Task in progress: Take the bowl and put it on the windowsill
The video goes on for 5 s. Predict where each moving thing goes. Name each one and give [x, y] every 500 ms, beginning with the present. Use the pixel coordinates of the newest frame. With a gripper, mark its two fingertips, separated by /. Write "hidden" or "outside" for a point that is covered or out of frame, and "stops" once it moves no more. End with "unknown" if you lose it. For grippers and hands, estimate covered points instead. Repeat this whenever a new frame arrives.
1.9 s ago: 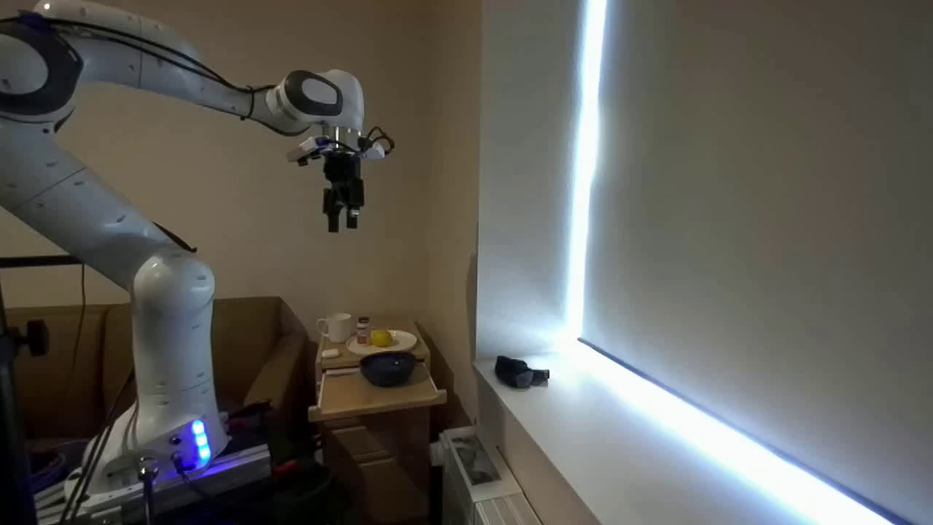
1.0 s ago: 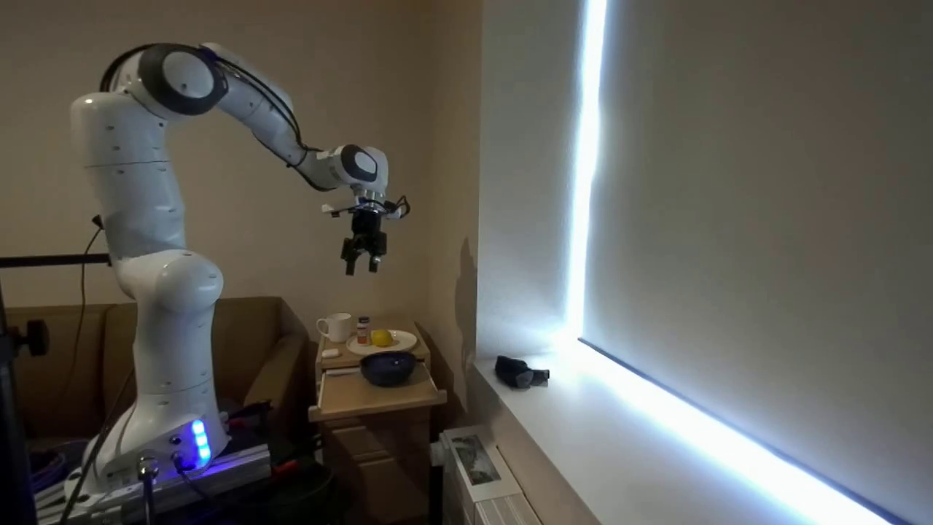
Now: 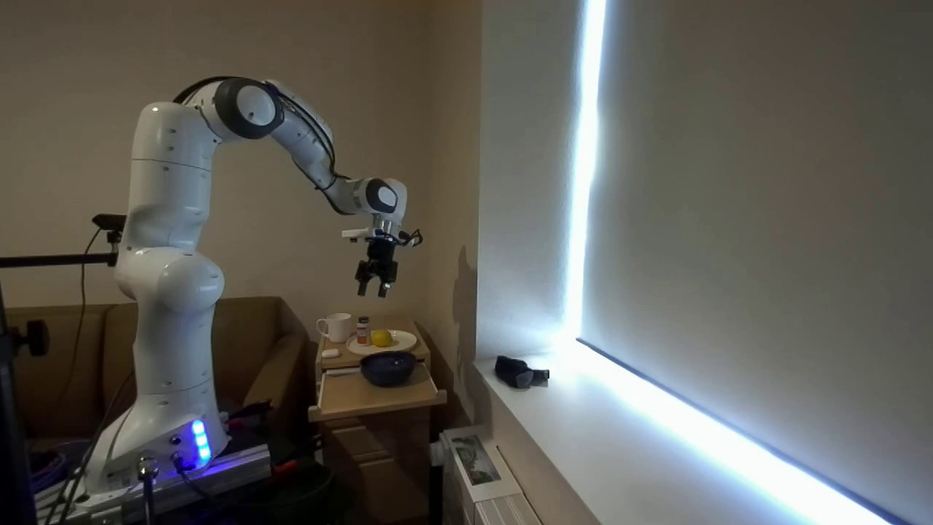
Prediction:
dark blue bowl: [388, 367] [388, 367] [388, 367] [388, 367] [388, 367] [388, 367] [387, 365] [384, 360] [382, 369] [400, 380] [404, 389]
gripper: [382, 298]/[363, 297] [377, 355]/[366, 349] [379, 357]/[368, 351] [389, 375]/[384, 366] [389, 378]/[385, 370] [389, 385]/[387, 382] [393, 379]/[392, 377] [394, 365]/[394, 364] [389, 379]/[388, 377] [398, 401]/[398, 399] [398, 405]/[398, 404]

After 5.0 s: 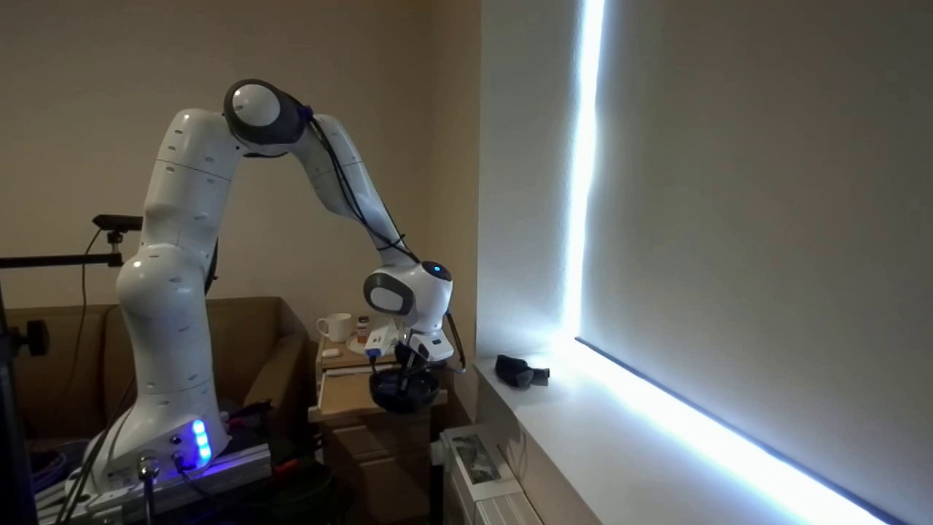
dark blue bowl: [404, 389] [456, 402] [519, 388] [515, 402] [542, 386] [533, 395] [533, 397] [534, 398] [534, 398] [542, 394] [548, 392]
gripper: [398, 405]/[398, 404] [443, 421]/[444, 419] [496, 407]/[498, 405] [489, 418]/[491, 416] [514, 400]/[516, 398] [509, 401]/[511, 400] [508, 407]/[509, 406] [507, 407]/[509, 406] [507, 406]/[508, 404] [516, 399]/[518, 397] [519, 398]/[521, 397]

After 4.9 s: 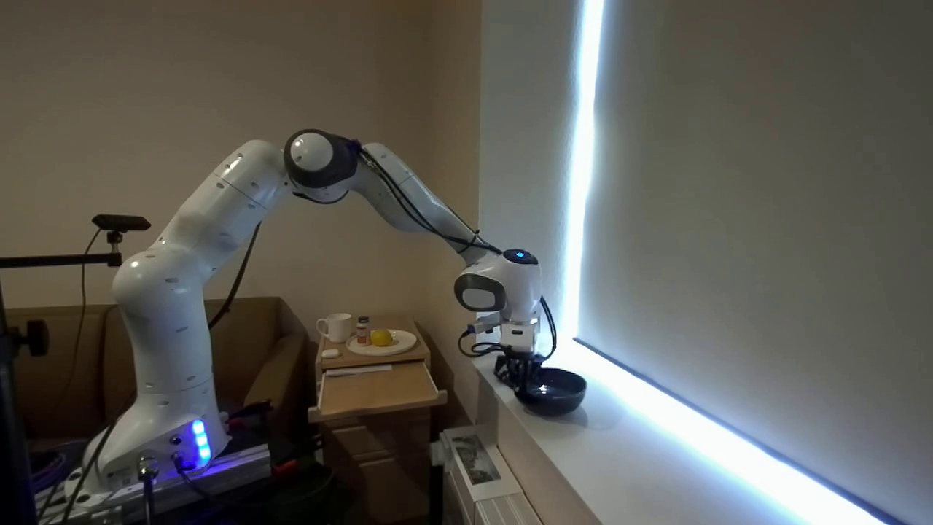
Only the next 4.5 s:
gripper: [519, 398]/[521, 397] [515, 418]/[531, 409] [511, 409]/[542, 395] [506, 390]/[536, 371] [461, 386]/[488, 366] [463, 393]/[490, 374] [456, 415]/[482, 402] [475, 424]/[502, 409] [483, 428]/[511, 412] [488, 428]/[517, 412]

